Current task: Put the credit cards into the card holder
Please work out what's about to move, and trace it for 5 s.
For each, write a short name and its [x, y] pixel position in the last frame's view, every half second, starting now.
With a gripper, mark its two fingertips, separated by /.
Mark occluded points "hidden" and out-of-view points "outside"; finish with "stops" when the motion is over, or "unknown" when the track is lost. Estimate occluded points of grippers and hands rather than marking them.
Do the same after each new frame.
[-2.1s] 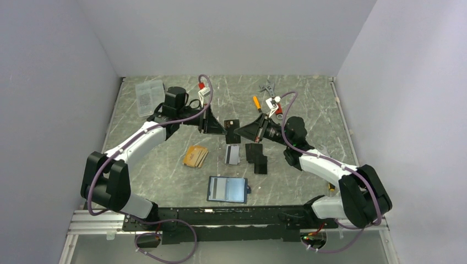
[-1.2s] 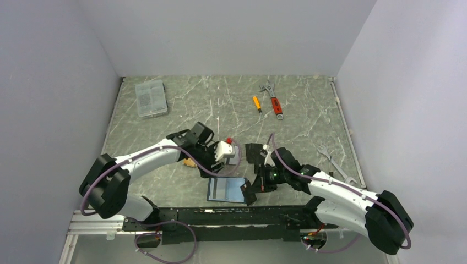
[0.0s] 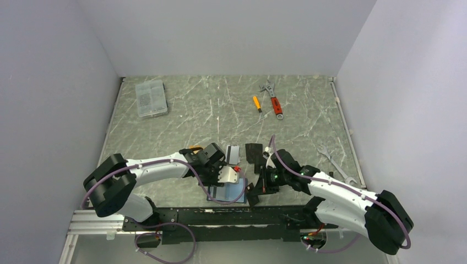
black credit card: [252, 194] [251, 195] [249, 195] [243, 192] [234, 187] stops
robot's left gripper: [212, 173]/[211, 183] [212, 174]/[211, 183] [212, 175]/[211, 182] [211, 176]/[210, 182] [210, 176]/[209, 179] [209, 182]/[208, 184] stops
robot's right gripper: [253, 193]/[253, 193] [252, 194]/[252, 194] [250, 193]/[250, 193] [238, 184]/[238, 184] [232, 186]/[232, 186] [236, 186]/[236, 186] [235, 187]/[235, 187] [236, 189]/[237, 189] [235, 189]/[235, 190] [233, 187]/[233, 187] [233, 184]/[233, 184]

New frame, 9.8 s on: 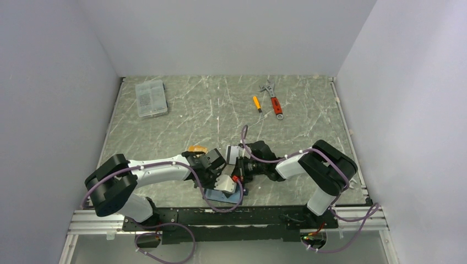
black credit card: [229, 188] hidden hidden hidden hidden hidden hidden [235, 187] [243, 187] [244, 188] hidden
blue card holder: [224, 190] [230, 187] [232, 186] [232, 186] [232, 186] [232, 186] [235, 185] [237, 185] [246, 186] stops
robot's left gripper: [206, 184]/[206, 184] [209, 190]/[209, 190] [210, 191]/[210, 191] [210, 191]/[210, 191] [210, 191]/[210, 191] [211, 191]/[211, 191] [210, 191]/[210, 191] [204, 174]/[204, 174] [210, 183]/[210, 183] [221, 185]/[221, 185] [225, 191]/[225, 191]
robot's right gripper: [226, 183]/[226, 183] [229, 183]/[229, 183] [230, 182]/[230, 182] [232, 181]/[232, 181] [229, 182]/[229, 182] [222, 183]/[231, 183] [221, 182]/[235, 180] [219, 185]/[237, 181] [230, 184]/[247, 183] [237, 180]/[252, 181] [249, 179]/[252, 179]

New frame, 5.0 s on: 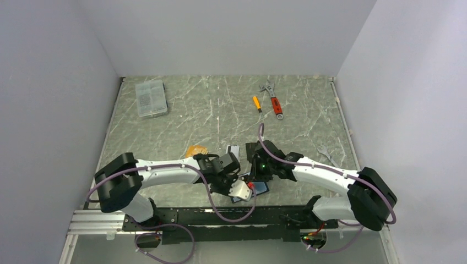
black credit card: hidden hidden hidden hidden [263, 163] [263, 163] [262, 163] [262, 162] [261, 161] [261, 156] [255, 145]
robot's left gripper: [225, 191]/[225, 191] [226, 192]/[226, 192] [226, 192]/[226, 192] [224, 188]/[224, 188] [212, 174]/[212, 175] [216, 160]/[216, 162] [216, 162]/[216, 164] [212, 157]/[213, 161] [216, 157]/[216, 160] [221, 156]/[221, 158] [230, 147]/[233, 154]
robot's right gripper: [249, 179]/[252, 179] [251, 183]/[252, 183] [245, 187]/[245, 187] [241, 189]/[241, 189] [245, 173]/[252, 174] [270, 149]/[284, 157] [267, 162]/[276, 171] [265, 161]/[270, 168] [268, 167]/[268, 168] [268, 161]/[268, 162] [266, 155]/[266, 155]

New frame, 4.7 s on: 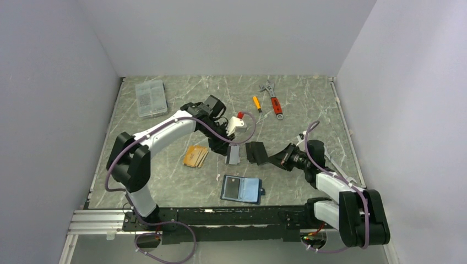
black credit card: [260, 153] [252, 139] [242, 126] [229, 122] [224, 122] [222, 125] [221, 129] [219, 132] [234, 147] [251, 162] [259, 179]
robot's left gripper: [226, 153]/[227, 155] [231, 139]/[238, 147] [228, 130]/[231, 130] [226, 125]/[226, 125] [222, 124]/[222, 124] [221, 125]/[221, 125] [221, 127]/[221, 127] [221, 128]/[221, 128] [215, 122]/[215, 123] [219, 164]/[220, 170] [218, 179]/[217, 186]
robot's right gripper: [267, 159]/[267, 159] [264, 148]/[265, 148] [251, 131]/[251, 131] [238, 128]/[238, 129] [232, 130]/[234, 131] [230, 118]/[234, 118] [225, 124]/[226, 124] [221, 131]/[221, 131] [232, 135]/[232, 135] [254, 163]/[254, 163] [264, 180]/[264, 180]

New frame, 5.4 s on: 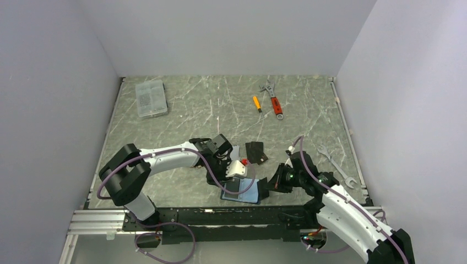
black credit card: [263, 188] [264, 190] [265, 190] [264, 192] [263, 193] [265, 194] [265, 194] [264, 195] [260, 196] [257, 198] [255, 199]
robot's right gripper: [265, 187]/[265, 187] [267, 189]/[267, 189] [267, 190]/[267, 190] [267, 191]/[267, 191] [265, 192]/[266, 192] [268, 193]/[268, 193] [267, 193]/[267, 193] [266, 194]/[266, 194] [263, 194]/[264, 194] [259, 195]/[259, 195] [257, 199]/[257, 199]

